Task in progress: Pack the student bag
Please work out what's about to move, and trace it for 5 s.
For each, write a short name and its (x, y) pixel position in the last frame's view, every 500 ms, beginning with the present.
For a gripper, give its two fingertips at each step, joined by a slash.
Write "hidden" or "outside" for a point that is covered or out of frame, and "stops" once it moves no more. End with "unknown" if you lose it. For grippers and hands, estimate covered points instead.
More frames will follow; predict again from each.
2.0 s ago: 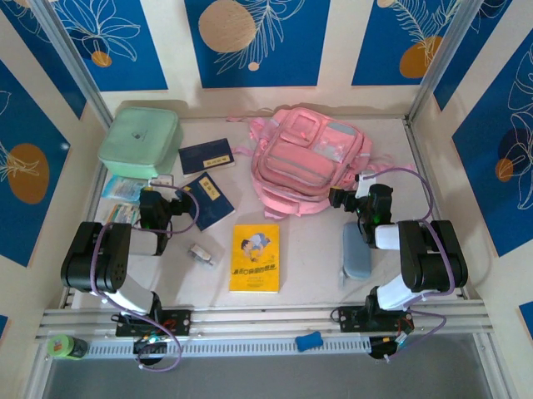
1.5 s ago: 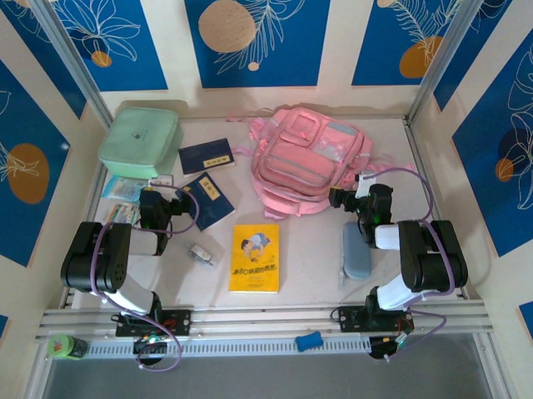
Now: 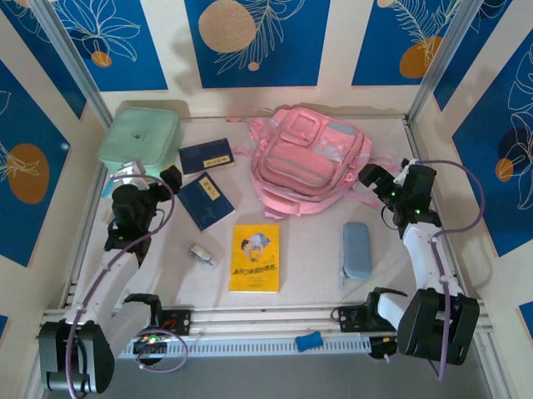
pink backpack: (308, 161) (308, 161) (300, 158) (294, 156) (294, 156) (294, 155) (300, 156) (307, 157) stops
robot's left gripper: (145, 175)/(172, 166) (197, 196)/(220, 190) (226, 206)/(250, 203) (224, 198)/(249, 194) (262, 200)/(287, 199) (264, 205)/(289, 202) (275, 191)/(300, 189) (253, 172)/(279, 171) (297, 207)/(320, 215) (305, 205)/(325, 212) (312, 201)/(326, 205)
robot's right gripper: (366, 172)/(386, 188) (322, 197)/(341, 213) (296, 186)/(318, 198) (289, 174)/(310, 187) (336, 173)/(349, 190) (336, 171)/(340, 175) (352, 174)/(353, 175) (342, 182)/(342, 182) (338, 187)/(338, 187) stops

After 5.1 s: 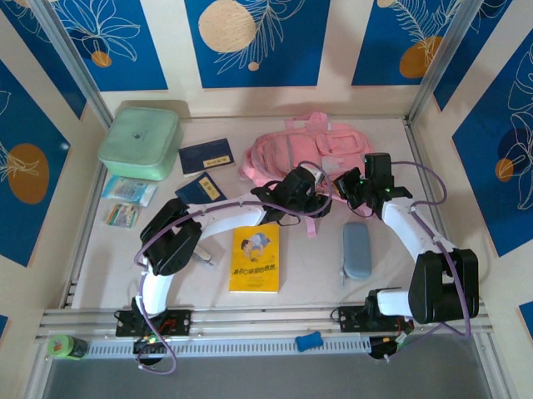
robot's left gripper: (313, 199)/(327, 203) (314, 194)/(321, 196) (314, 194)/(314, 194) (291, 193)/(292, 193) (293, 198)/(293, 199) (296, 199)/(296, 199) (298, 199)/(298, 200) (272, 197)/(272, 197) (278, 200)/(278, 200) (279, 202)/(280, 202) (280, 206)/(280, 206)
robot's right gripper: (336, 184)/(336, 185) (335, 183)/(335, 184) (336, 183)/(336, 183) (343, 171)/(343, 172) (346, 166)/(352, 179) (311, 192)/(315, 207) (311, 191)/(312, 195) (334, 183)/(334, 183) (342, 174)/(347, 185) (308, 199)/(315, 214) (302, 196)/(308, 210)

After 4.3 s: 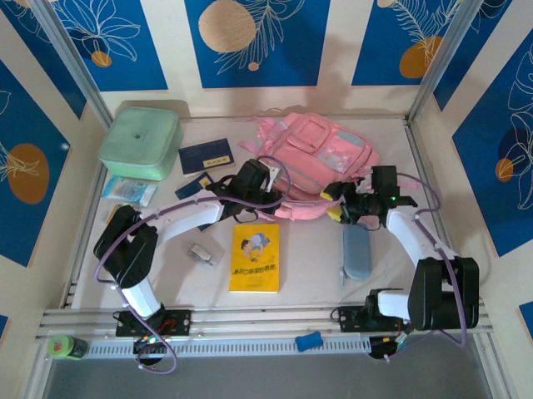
robot's left gripper: (280, 201)/(280, 201) (279, 203)/(279, 203) (281, 210)/(282, 210) (284, 209)/(285, 210) (281, 206)/(282, 207) (274, 205)/(275, 206) (276, 206)/(277, 206) (277, 205)/(278, 205) (270, 198)/(271, 199) (250, 176)/(251, 176) (250, 166)/(251, 166)
robot's right gripper: (323, 194)/(329, 209) (302, 199)/(309, 214) (300, 200)/(307, 214) (299, 201)/(306, 214) (305, 207)/(307, 210) (333, 204)/(334, 205) (316, 196)/(327, 211) (298, 202)/(306, 213) (308, 206)/(308, 207) (314, 203)/(314, 203) (305, 203)/(306, 204)

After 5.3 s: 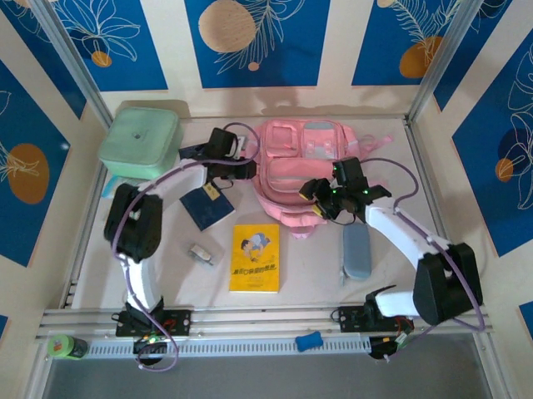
robot's left gripper: (243, 170)/(253, 170) (229, 223)/(246, 224) (223, 250)/(241, 249) (229, 253)/(245, 252) (231, 254)/(246, 253) (230, 254)/(245, 254) (228, 255)/(243, 255) (227, 255)/(242, 254) (227, 256)/(241, 255) (228, 256)/(242, 255) (229, 250)/(243, 249)
robot's right gripper: (303, 194)/(314, 206) (289, 218)/(307, 224) (275, 256)/(293, 259) (268, 257)/(284, 261) (267, 258)/(283, 261) (262, 258)/(278, 261) (260, 253)/(276, 257) (261, 252)/(273, 257) (263, 254)/(271, 257) (262, 258)/(270, 261) (266, 254)/(267, 254)

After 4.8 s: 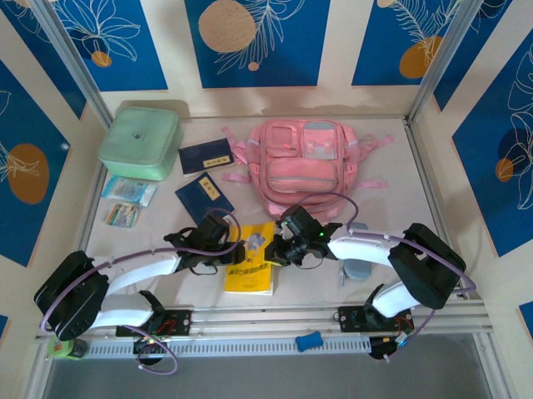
yellow book: (251, 259) (257, 248) (257, 205) (257, 196) (258, 190) (263, 184) (267, 179) (268, 178) (274, 180) (307, 185) (339, 193)
robot's left gripper: (228, 256)/(242, 255) (221, 234)/(238, 233) (225, 218)/(240, 213) (235, 206)/(244, 201) (241, 202)/(245, 200) (244, 198)/(245, 197) (254, 188)/(255, 187) (251, 190)/(252, 189) (253, 192)/(255, 191) (245, 186)/(260, 190) (270, 185)/(283, 199)
robot's right gripper: (266, 259)/(267, 259) (266, 244)/(267, 244) (272, 204)/(273, 204) (271, 193)/(272, 193) (276, 191)/(276, 191) (278, 192)/(284, 196) (275, 197)/(282, 209) (279, 192)/(283, 198) (284, 198)/(285, 198) (316, 199)/(317, 200) (344, 209)/(345, 211)

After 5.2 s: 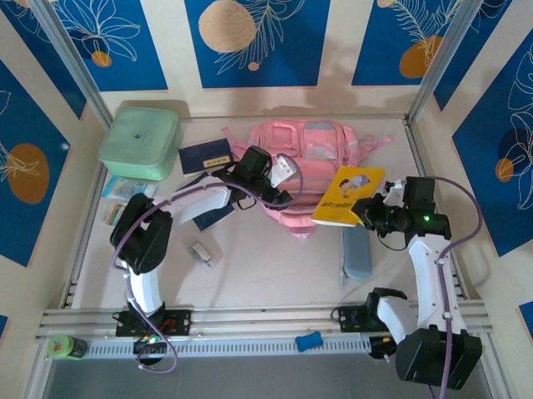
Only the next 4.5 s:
pink backpack: (302, 170) (302, 170) (302, 171) (300, 179) (299, 185) stops
yellow book: (348, 196) (350, 196) (352, 197) (358, 200) (341, 216) (315, 209) (304, 194) (302, 195) (302, 195) (305, 187)
robot's left gripper: (281, 184)/(291, 199) (292, 182)/(298, 196) (296, 185)/(296, 185) (295, 168)/(295, 168) (296, 159)/(296, 159) stops
robot's right gripper: (352, 210)/(353, 212) (355, 211)/(356, 213) (355, 210)/(356, 212) (364, 208)/(366, 210) (353, 231)/(354, 233) (319, 219)/(321, 221) (308, 202)/(310, 204) (311, 203)/(320, 212) (311, 228)/(313, 229) (316, 217)/(316, 217)

